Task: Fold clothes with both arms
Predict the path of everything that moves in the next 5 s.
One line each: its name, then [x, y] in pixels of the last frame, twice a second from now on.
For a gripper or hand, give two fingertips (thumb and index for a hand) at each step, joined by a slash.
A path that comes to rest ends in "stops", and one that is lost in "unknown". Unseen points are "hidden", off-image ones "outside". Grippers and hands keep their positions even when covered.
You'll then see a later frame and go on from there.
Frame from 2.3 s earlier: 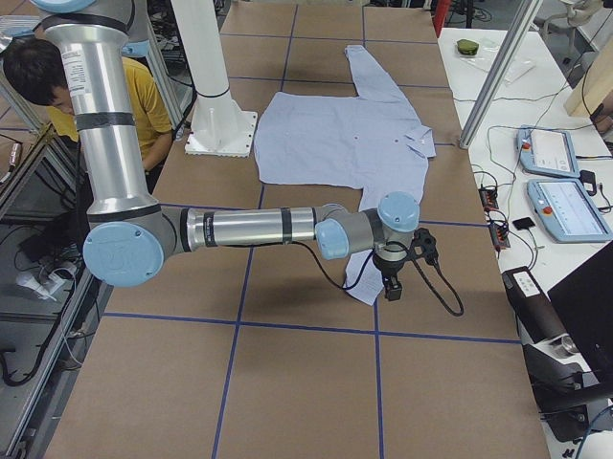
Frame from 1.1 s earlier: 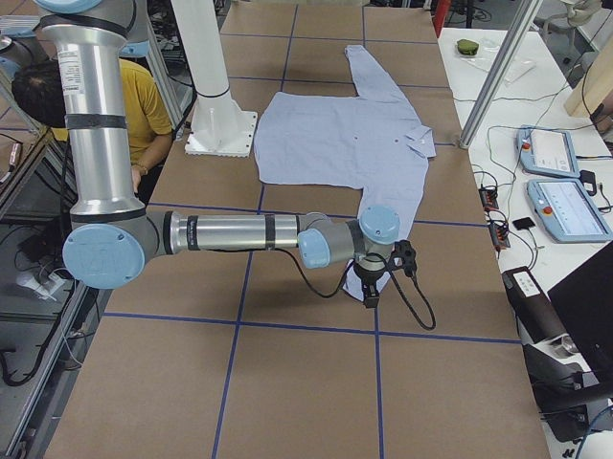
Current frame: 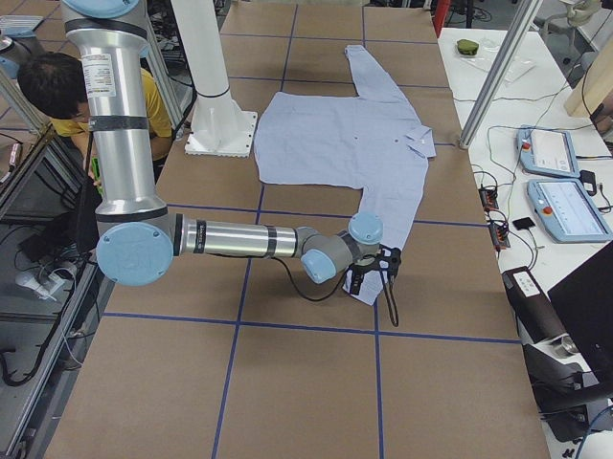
light blue shirt: [352, 151] [352, 151] [352, 151] [352, 151] [352, 151] [352, 150] [350, 145] [347, 140] [344, 136] stops
green-handled reacher stick: [108, 203] hidden hidden hidden hidden hidden [131, 198] stops
hand on the left: outside outside outside outside outside outside [100, 183]/[101, 192] [103, 190]/[102, 197] [106, 196]/[103, 203] [108, 190]/[105, 196] [109, 183]/[107, 190]
hand on the right: [96, 177]/[99, 186] outside outside outside outside outside [101, 149]/[99, 158] [100, 150]/[99, 159] [100, 150]/[100, 160] stops
robot's right gripper: [361, 265]/[355, 289] [363, 272]/[354, 294] [360, 276]/[351, 296] [355, 280]/[348, 297] [351, 288]/[351, 289] [361, 259]/[361, 259] [389, 186]/[389, 186] [389, 121]/[389, 121] [389, 96]/[389, 96] [381, 90]/[381, 90] [377, 84]/[373, 94]

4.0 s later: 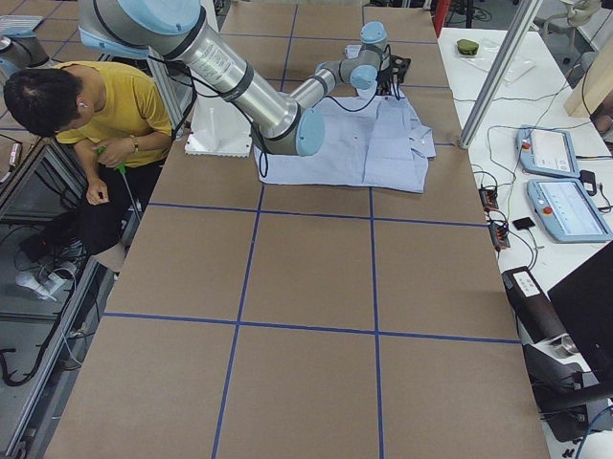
hand on the left: [106, 196]/[103, 203] [108, 189]/[105, 196] [109, 183]/[107, 189] [110, 177]/[108, 184] [111, 180]/[108, 186] [111, 182]/[107, 189] [111, 183]/[108, 189] [112, 183]/[108, 189] [112, 183]/[108, 189] stops
hand on the right: [100, 150]/[100, 160] [98, 148]/[98, 158] [97, 146]/[97, 156] [95, 144]/[95, 155] [92, 144]/[92, 154] [89, 144]/[89, 153] stops
robot's left gripper: outside outside outside outside/[354, 6] [357, 26]/[358, 31] [354, 40]/[357, 44] [352, 45]/[354, 48] [350, 47]/[351, 50] [351, 48]/[351, 48] [376, 46]/[376, 46] [380, 77]/[380, 77]
robot's right gripper: [389, 96]/[389, 96] [381, 90]/[381, 90] [377, 84]/[373, 94] [381, 81]/[372, 99] [379, 102]/[369, 121] [381, 108]/[370, 128] [383, 107]/[372, 127] [383, 106]/[373, 126] [384, 105]/[373, 125] [393, 108]/[382, 129] [411, 137]/[400, 160]

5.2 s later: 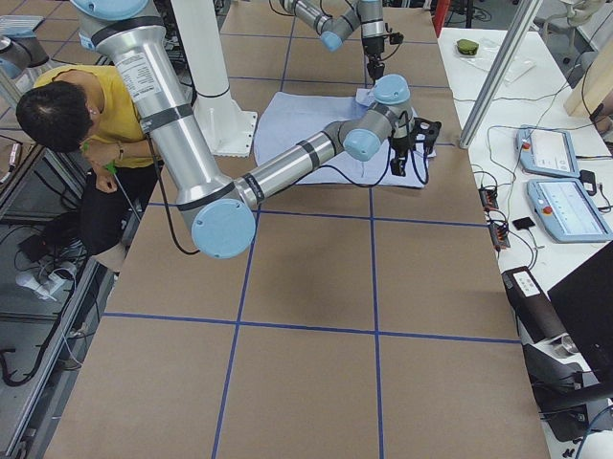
green-handled reacher stick: [126, 197] [125, 193] [124, 189] [124, 185] [125, 183] [126, 182] stops
hand on the left: [116, 185]/[113, 192] [120, 181]/[117, 190] [123, 178]/[120, 187] [126, 176]/[124, 186] [128, 176]/[127, 185] [129, 175]/[129, 184] [130, 174]/[130, 183] [131, 175]/[131, 183] [129, 176]/[129, 185] [133, 180]/[131, 189] [135, 184]/[132, 193]
hand on the right: [85, 147]/[85, 157] [87, 145]/[88, 153] [88, 142]/[90, 149] [90, 140]/[92, 146] [91, 137]/[93, 144] [91, 136]/[93, 144] [90, 135]/[93, 143] [89, 136]/[92, 143] [86, 138]/[89, 145] [89, 140]/[92, 147] [91, 142]/[94, 148]
robot's left gripper: [377, 90]/[377, 90] [372, 117]/[372, 117] [363, 127]/[364, 127] [359, 123]/[364, 124] [344, 102]/[350, 100] [340, 90]/[344, 88] [341, 89]/[345, 88] [341, 90]/[346, 89] [341, 90]/[346, 89] [341, 90]/[346, 89] [337, 86]/[342, 87]
robot's right gripper: [412, 150]/[403, 174] [411, 165]/[402, 190] [410, 166]/[402, 191] [405, 165]/[396, 189] [362, 143]/[350, 163] [302, 148]/[287, 165] [278, 160]/[263, 173] [273, 167]/[259, 179] [272, 172]/[260, 181] [267, 177]/[264, 180] [266, 177]/[266, 177]

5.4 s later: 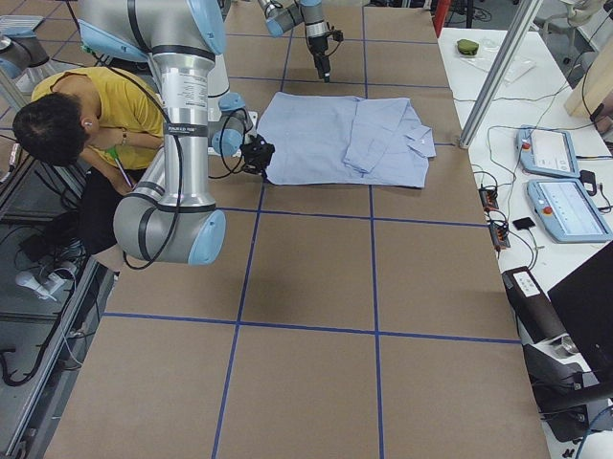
light blue shirt: [342, 141] [342, 141] [342, 141] [342, 141] [342, 141] [342, 141] [342, 141] [341, 139] [338, 135] [345, 134] [356, 134]
hand on the right: [91, 142]/[94, 148] [92, 142]/[95, 149] [93, 142]/[96, 150] [95, 144]/[97, 152] [96, 146]/[99, 154] [97, 148]/[100, 156] [98, 150]/[101, 158] [99, 152]/[102, 160] [100, 154]/[103, 162] [100, 153]/[103, 160] [99, 149]/[102, 157]
robot's left gripper: [323, 80]/[328, 83] [303, 84]/[307, 89] [285, 92]/[289, 98] [280, 93]/[283, 99] [276, 95]/[279, 100] [277, 97]/[278, 99] [278, 96]/[278, 97] [277, 96]/[277, 96] [275, 83]/[275, 83] [282, 68]/[282, 68] [317, 65]/[317, 65]
robot's right gripper: [265, 177]/[265, 177] [265, 179]/[265, 179] [265, 179]/[264, 179] [265, 179]/[264, 179] [265, 179]/[264, 179] [265, 179]/[264, 179] [264, 179]/[264, 179] [264, 179]/[264, 179] [263, 168]/[263, 169] [274, 157]/[273, 157] [308, 141]/[307, 141]

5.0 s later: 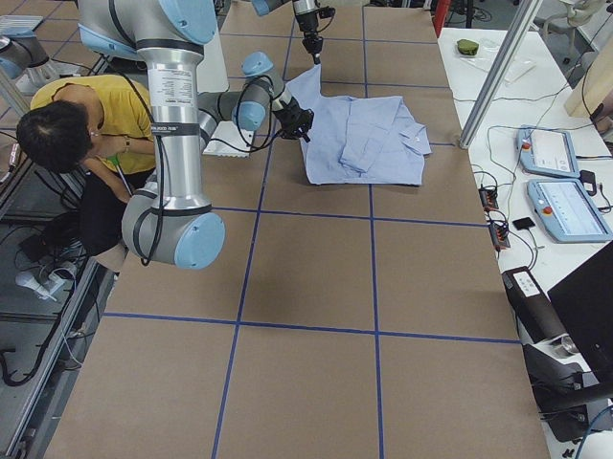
light blue shirt: [356, 134] [365, 134] [372, 134] [375, 136] [378, 138] stops
hand on the right: [99, 149]/[102, 157] [96, 141]/[98, 150] [94, 135]/[96, 145] [94, 137]/[96, 147] [95, 139]/[97, 149] [96, 143]/[96, 153] [96, 147]/[95, 157] stops
robot's left gripper: [318, 64]/[318, 64] [338, 52]/[338, 52] [344, 51]/[344, 51] [364, 68]/[364, 68] [383, 79]/[383, 79] [396, 89]/[396, 89] [400, 92]/[401, 92] [397, 87]/[406, 90] [394, 80]/[404, 82] stops
robot's right gripper: [309, 141]/[309, 141] [345, 136]/[345, 137] [365, 136]/[365, 136] [378, 148]/[378, 149] [393, 160]/[392, 160] [403, 172]/[403, 172] [412, 175]/[409, 177] [424, 163]/[406, 176] [399, 154]/[379, 169] [364, 162]/[346, 176] [350, 167]/[331, 182]

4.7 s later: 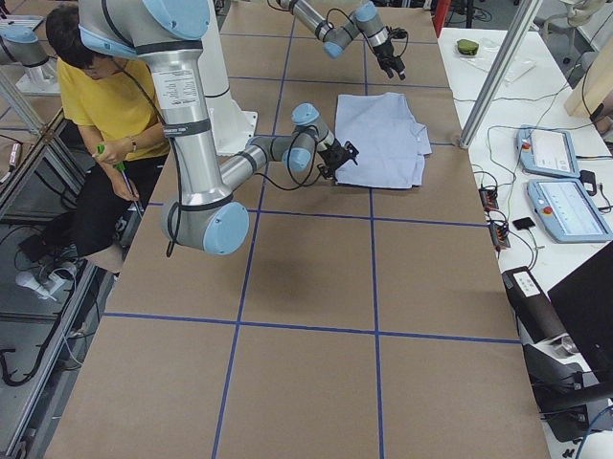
light blue shirt: [379, 142] [379, 142] [379, 142] [379, 142] [378, 142] [365, 145] [337, 151] [313, 157] stops
green-handled reacher stick: [133, 198] [132, 200] [130, 202] [130, 200] [126, 204] [122, 206] stops
hand on the left: [137, 192]/[134, 200] [135, 193]/[132, 201] [133, 194]/[130, 202] [132, 194]/[130, 202] [130, 196]/[126, 206] [127, 199]/[120, 210] [126, 199]/[117, 211] [125, 199]/[115, 211] [125, 200]/[119, 212] [125, 200]/[120, 210] [125, 198]/[120, 207]
hand on the right: [99, 148]/[96, 159] [98, 151]/[95, 162] [98, 154]/[95, 164] [96, 152]/[94, 163] [96, 141]/[97, 151] [95, 128]/[99, 138] [95, 123]/[98, 133] [94, 119]/[97, 130] [93, 124]/[97, 134] stops
robot's left gripper: [392, 78]/[403, 80] [392, 78]/[402, 80] [392, 78]/[402, 80] [392, 78]/[402, 80] [392, 78]/[402, 80] [392, 78]/[402, 80] [385, 76]/[395, 76] [360, 79]/[370, 78] [333, 93]/[343, 93] [319, 103]/[329, 104] [318, 106]/[326, 108]
robot's right gripper: [356, 165]/[338, 179] [347, 168]/[329, 182] [347, 173]/[331, 185] [346, 177]/[335, 184] [342, 175]/[341, 175] [324, 160]/[324, 160] [278, 153]/[278, 154] [245, 153]/[243, 154] [271, 140]/[256, 148] [313, 129]/[295, 143] [324, 134]/[306, 148]

